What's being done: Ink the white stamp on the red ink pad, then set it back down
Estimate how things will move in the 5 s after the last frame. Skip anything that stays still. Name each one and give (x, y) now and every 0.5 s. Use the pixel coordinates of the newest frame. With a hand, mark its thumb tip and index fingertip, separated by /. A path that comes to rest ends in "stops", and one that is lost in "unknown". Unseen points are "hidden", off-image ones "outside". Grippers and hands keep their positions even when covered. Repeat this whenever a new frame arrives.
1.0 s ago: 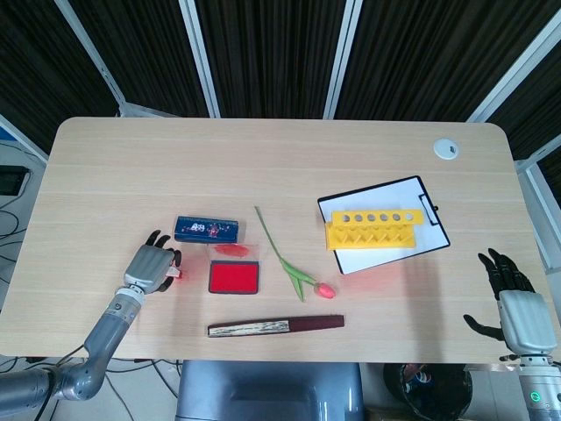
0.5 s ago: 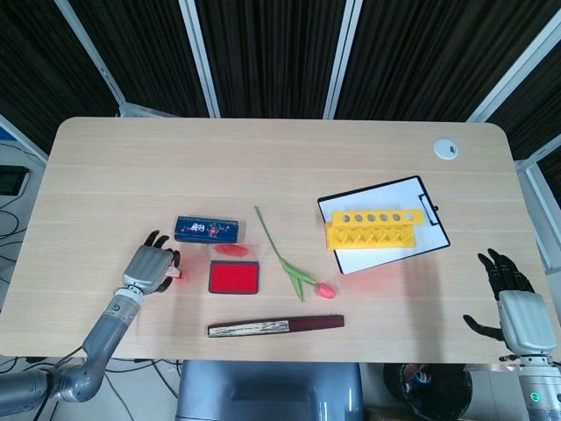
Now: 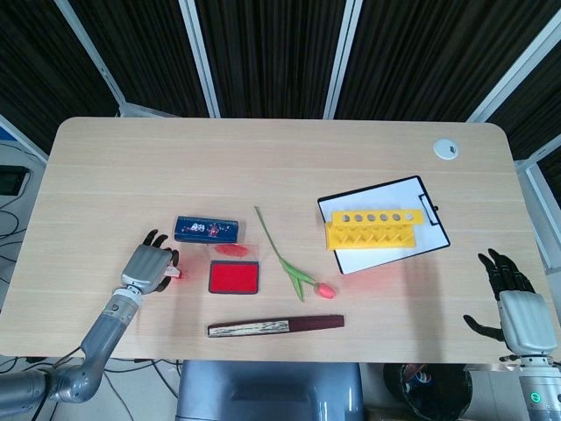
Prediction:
white stamp with red base: (174, 272) (174, 272) (174, 272) (178, 270) (191, 273) (212, 275) (226, 275) (228, 275) (227, 272) (224, 273) (218, 271)
left robot hand: (169, 278)/(174, 266) (169, 277)/(175, 266) (171, 276)/(175, 266) (174, 274)/(178, 265) (188, 277)/(192, 268) (210, 279)/(215, 269) (223, 279)/(229, 269) (225, 279)/(231, 269) (225, 276)/(231, 266) (221, 277)/(228, 268) (216, 276)/(222, 266)

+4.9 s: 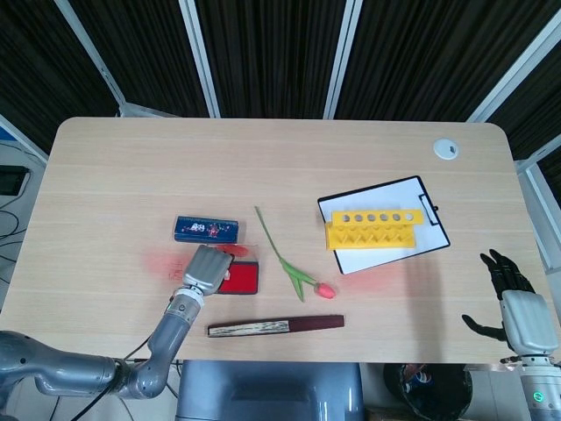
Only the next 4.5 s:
white stamp with red base: (223, 274) (201, 261) (178, 268) stops
left robot hand: (220, 278)/(227, 268) (199, 267)/(203, 257) (177, 271)/(180, 262) (175, 274)/(178, 266) (176, 274)/(180, 265) (177, 274)/(181, 265) (177, 274)/(180, 265) (177, 274)/(180, 265) (176, 277)/(183, 257) (173, 282)/(188, 241)

